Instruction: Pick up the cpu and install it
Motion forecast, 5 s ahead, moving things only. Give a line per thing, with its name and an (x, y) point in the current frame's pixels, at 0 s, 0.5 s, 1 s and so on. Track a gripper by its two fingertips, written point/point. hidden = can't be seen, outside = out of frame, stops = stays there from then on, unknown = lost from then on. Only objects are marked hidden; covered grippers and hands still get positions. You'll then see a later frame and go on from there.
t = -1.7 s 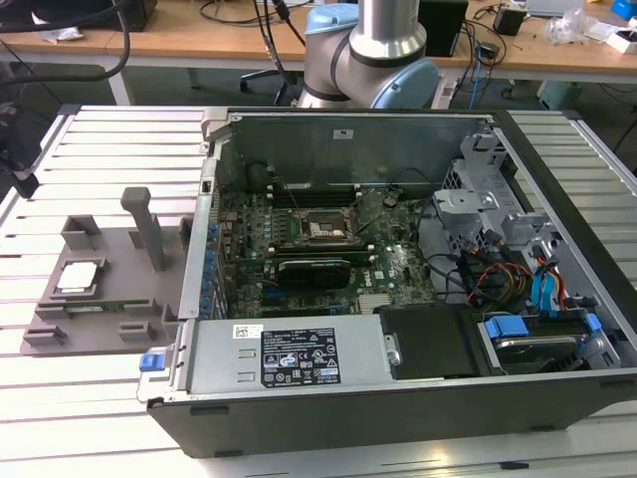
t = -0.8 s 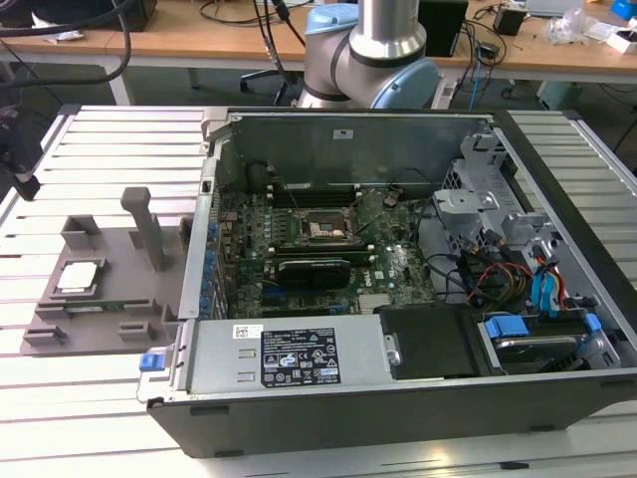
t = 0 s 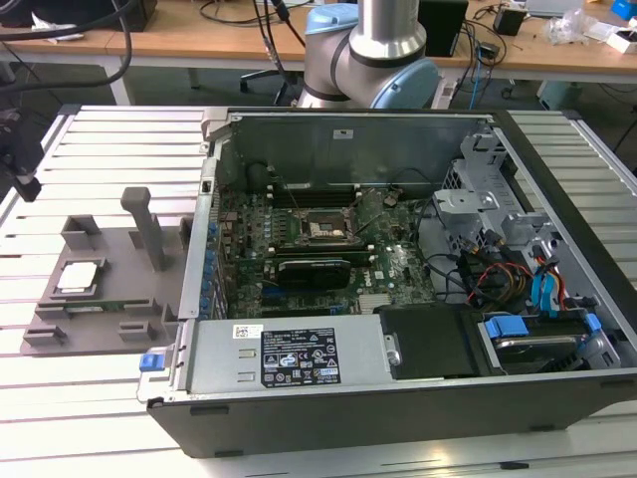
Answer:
gripper: (35, 201)/outside (35, 202)/outside (36, 203)/outside (36, 203)/outside (37, 204)/outside (37, 205)/outside (37, 205)/outside (38, 206)/outside (39, 209)/outside (39, 214)/outside (40, 216)/outside

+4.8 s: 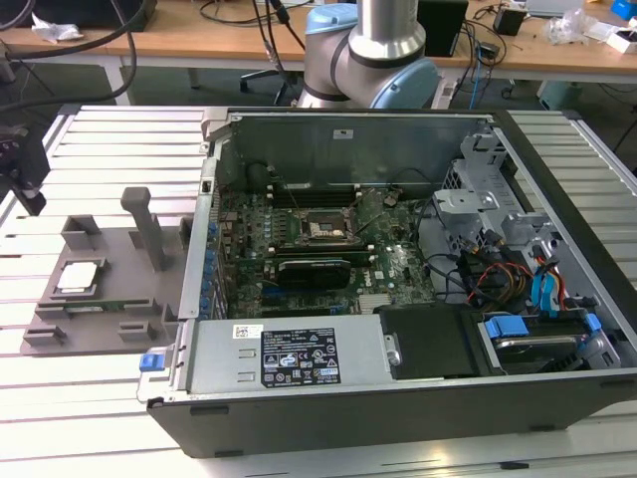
gripper: (39, 215)/outside (41, 219)/outside (42, 221)/outside (43, 223)/outside (44, 224)/outside (46, 226)/outside (50, 227)/outside (53, 227)/(1, 229) (55, 228)/(3, 230) stops

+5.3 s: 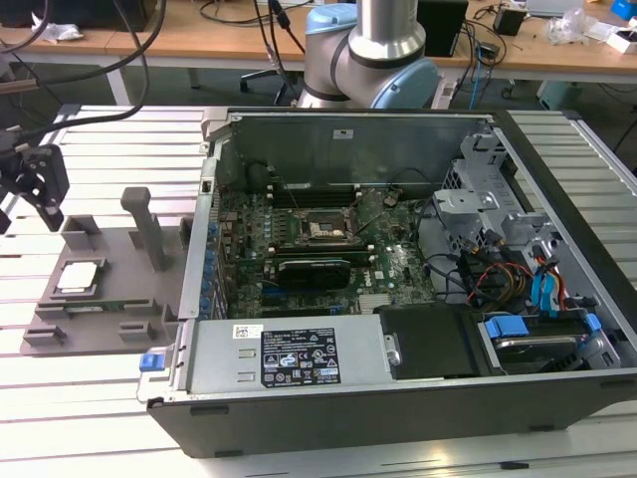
gripper: (58, 230)/(7, 233) (59, 231)/(8, 234) (60, 232)/(9, 235) (61, 233)/(11, 236) (63, 234)/(12, 237) (64, 235)/(14, 238) (67, 236)/(17, 239) (69, 237)/(19, 240) (71, 237)/(21, 241) stops

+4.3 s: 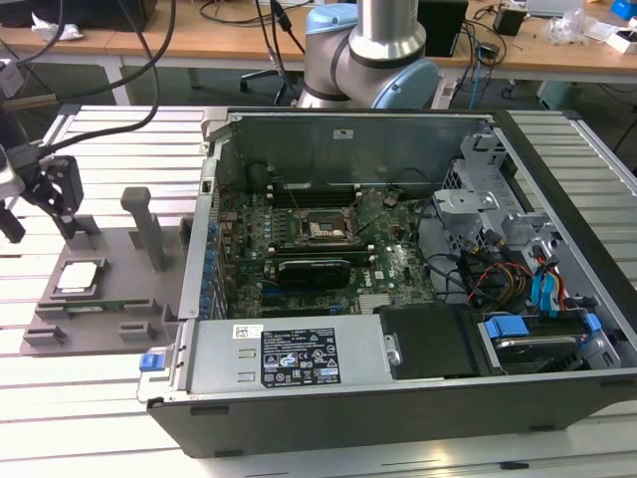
gripper: (72, 238)/(22, 242) (74, 239)/(24, 242) (76, 240)/(26, 244) (77, 241)/(28, 245) (78, 242)/(29, 246) (80, 242)/(31, 247) (84, 244)/(35, 248) (87, 247)/(39, 252) (89, 252)/(42, 256) stops

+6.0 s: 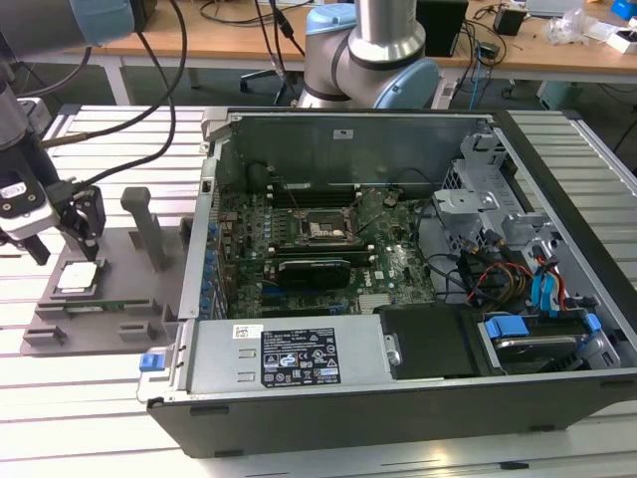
gripper: (94, 259)/(48, 263) (94, 260)/(48, 265) (95, 261)/(49, 266) (96, 264)/(51, 268) (97, 266)/(52, 270) (98, 267)/(54, 272) (99, 269)/(55, 274) (100, 271)/(56, 275) (102, 275)/(59, 279) (102, 277)/(58, 281) (96, 277)/(53, 282)

